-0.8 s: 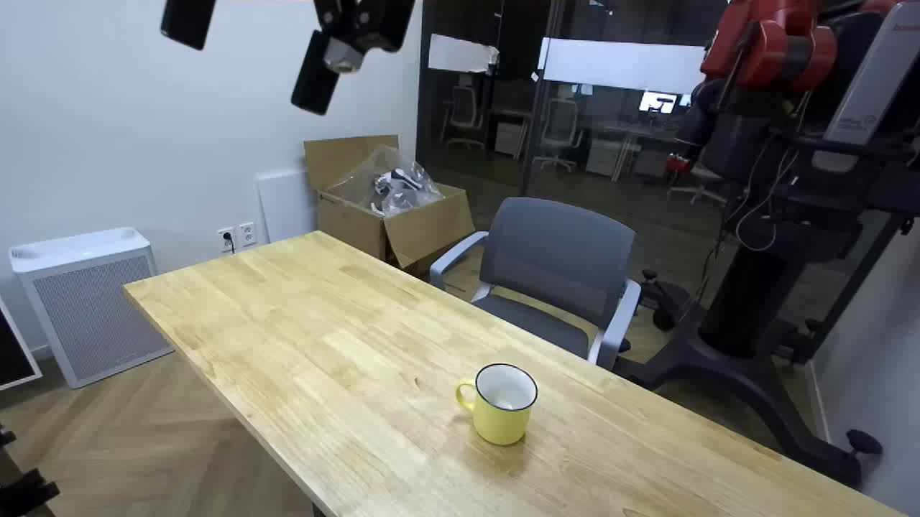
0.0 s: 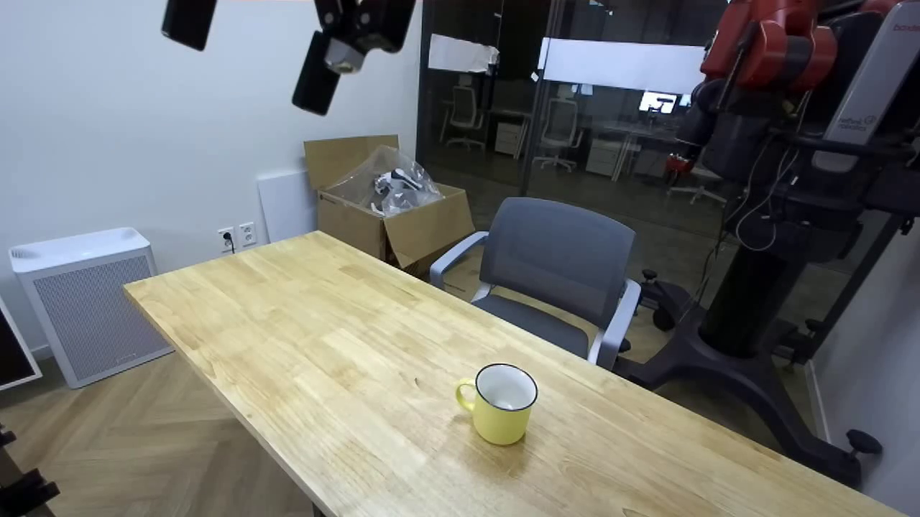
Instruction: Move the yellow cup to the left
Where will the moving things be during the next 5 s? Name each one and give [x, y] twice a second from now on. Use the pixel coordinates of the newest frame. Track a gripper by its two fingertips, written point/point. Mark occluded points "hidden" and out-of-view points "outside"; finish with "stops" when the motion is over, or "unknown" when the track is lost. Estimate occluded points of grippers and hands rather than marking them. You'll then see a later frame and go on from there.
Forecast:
gripper: [312, 105]/[198, 44] [447, 116]/[342, 83] [620, 185]/[526, 173] [582, 266]/[511, 248] [573, 279]/[504, 260] [537, 325]/[480, 303] [540, 347]/[487, 330] [532, 349]/[480, 333] [506, 371]/[457, 354] [498, 395]/[451, 375] [485, 395]/[461, 385]

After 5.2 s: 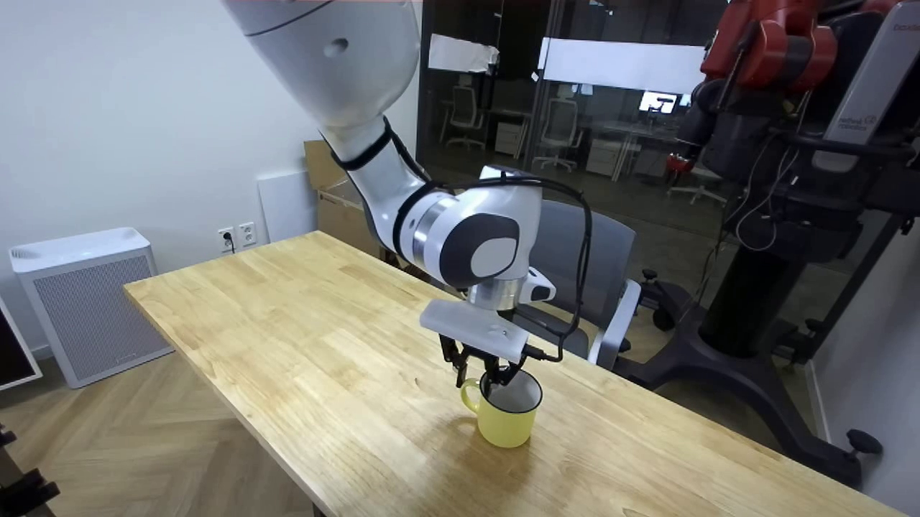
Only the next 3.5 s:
yellow cup: [506, 406] [500, 400] [479, 376] [465, 360] stops
gripper: [485, 395]/[462, 385] [483, 393]/[460, 384] [459, 367]/[436, 359] [440, 346]/[418, 340] [442, 356]/[420, 351] [449, 356]/[426, 352] [463, 349]/[420, 342] [465, 325]/[418, 319]

